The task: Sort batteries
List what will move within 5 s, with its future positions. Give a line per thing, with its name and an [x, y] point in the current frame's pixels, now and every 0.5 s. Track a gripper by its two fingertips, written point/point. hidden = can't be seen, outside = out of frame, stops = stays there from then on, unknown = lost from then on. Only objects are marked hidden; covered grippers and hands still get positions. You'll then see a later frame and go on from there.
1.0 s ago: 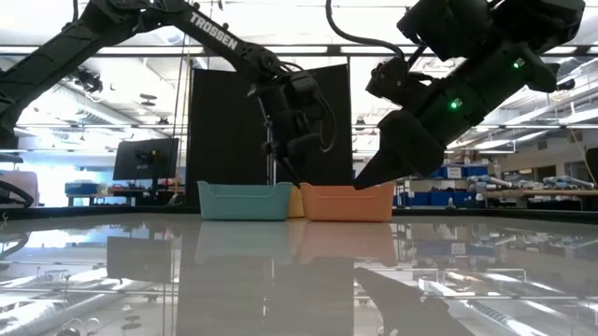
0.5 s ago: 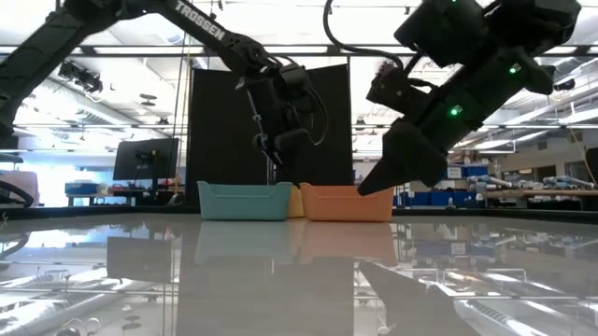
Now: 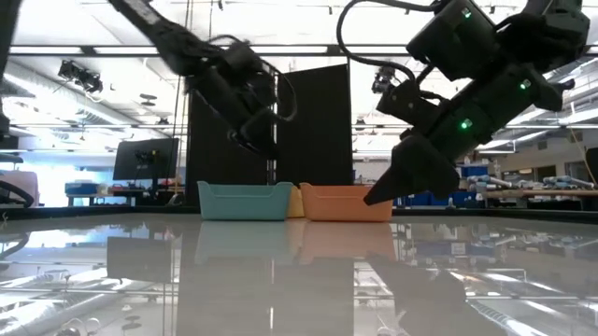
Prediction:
robot's left gripper: [274, 160]/[280, 161] [251, 114]/[253, 112] [215, 104]/[213, 102] [209, 110]/[205, 109] [206, 104]/[201, 102] [187, 91]/[182, 89] [168, 101]/[165, 99] [168, 110]/[166, 109] [168, 110]/[166, 109] [168, 111]/[166, 110] [169, 126]/[167, 124]
robot's right gripper: [366, 200]/[366, 200] [356, 195]/[356, 195] [357, 127]/[357, 127] [405, 122]/[405, 122] [427, 126]/[427, 126] [428, 128]/[428, 128] [428, 130]/[428, 130] [428, 128]/[428, 128] [443, 105]/[443, 105] [460, 96]/[460, 96] [453, 114]/[453, 114]

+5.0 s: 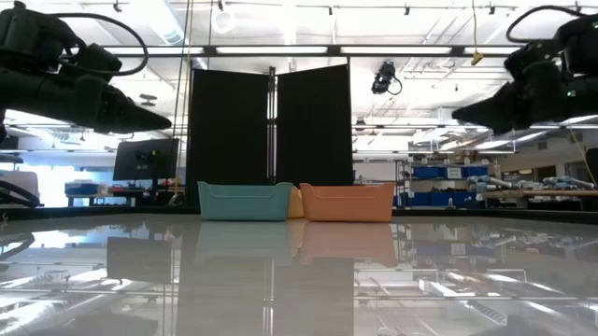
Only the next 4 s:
robot's right gripper: [453, 114]/[453, 114] [451, 126]/[451, 127] stops

